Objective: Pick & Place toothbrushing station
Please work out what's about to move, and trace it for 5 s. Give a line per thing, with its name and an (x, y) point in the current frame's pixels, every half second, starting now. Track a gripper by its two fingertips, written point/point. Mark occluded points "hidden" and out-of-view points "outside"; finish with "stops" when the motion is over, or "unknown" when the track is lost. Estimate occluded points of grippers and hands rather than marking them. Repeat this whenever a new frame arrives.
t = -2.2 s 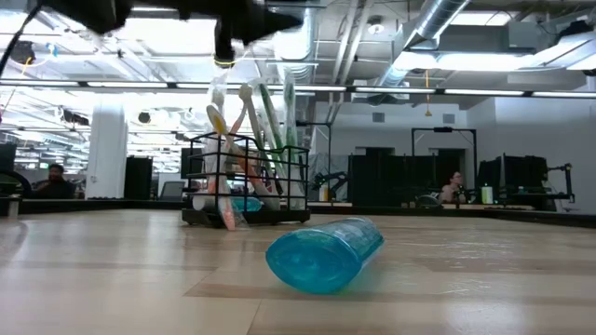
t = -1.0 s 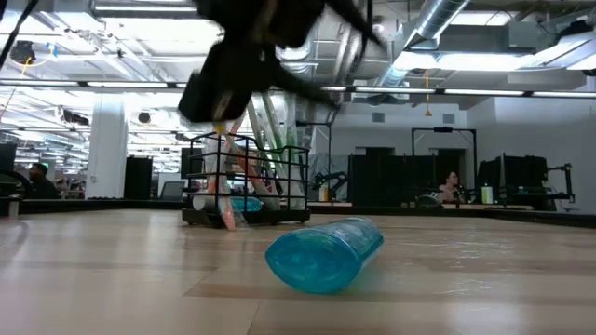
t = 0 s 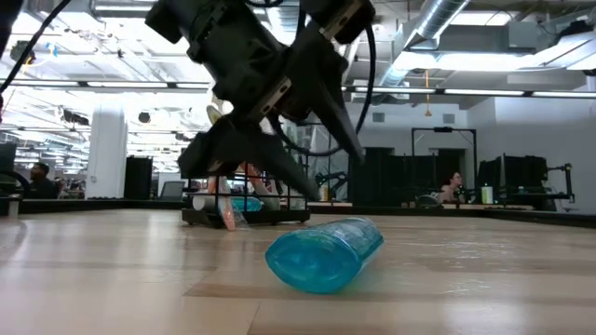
blue mouthwash bottle with white cap: (325, 254) (387, 260) (429, 265) (429, 265) (429, 265) (429, 265) (437, 266) (381, 250) (213, 205) (112, 179) hidden
robot's left gripper: (317, 198)/(356, 163) (401, 302)/(474, 252) (372, 235)/(424, 199) (306, 16)/outside outside outside outside outside outside outside (28, 46)/(7, 17)
robot's right gripper: outside outside outside outside (462, 49)/(465, 93) (549, 180)/(541, 222) (483, 196)/(490, 224) (556, 270)/(554, 294) (462, 263)/(467, 273) outside outside

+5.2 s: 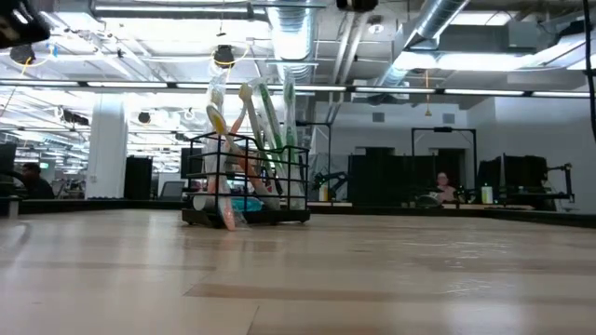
blue mouthwash bottle with white cap: hidden hidden hidden hidden hidden (72, 111) (182, 82) (263, 79) (254, 90) (267, 65) (292, 103)
robot's left gripper: outside outside outside outside outside (74, 118)/(45, 99) (267, 31)/(269, 20) (275, 63)/(280, 55) (264, 77)/(269, 70) (272, 49)/(276, 41) (299, 83)/(304, 77)

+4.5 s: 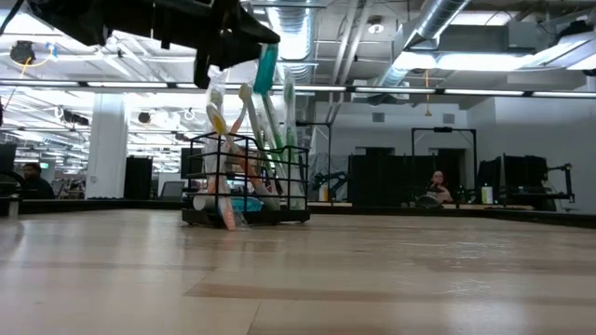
blue mouthwash bottle with white cap: (267, 65) (292, 103) (279, 108) (272, 125) (269, 193) stops
robot's left gripper: (272, 49)/(276, 41) (299, 83)/(304, 77) (286, 87)/(293, 83) (283, 104)/(289, 102) (287, 98)/(301, 88) outside outside outside outside outside outside
robot's right gripper: outside outside outside outside outside outside outside outside outside (493, 3)/(490, 16) outside

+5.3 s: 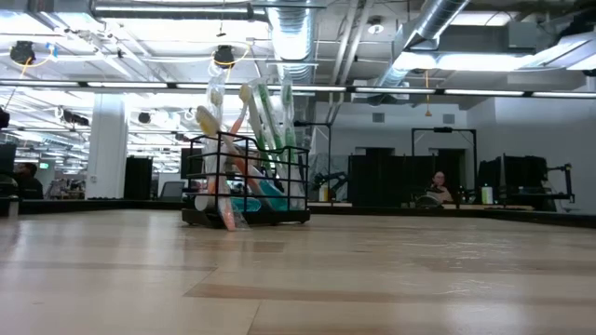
robot's left gripper: outside outside (121, 8)/outside (157, 64)/(154, 48) (165, 94)/(163, 81) (169, 108)/(167, 92) (169, 112)/(167, 97) stops
robot's right gripper: outside/(585, 9) (478, 51)/(482, 61) (470, 67)/(474, 76) (467, 71)/(469, 81) (451, 102)/(450, 111) (449, 110)/(449, 120) stops

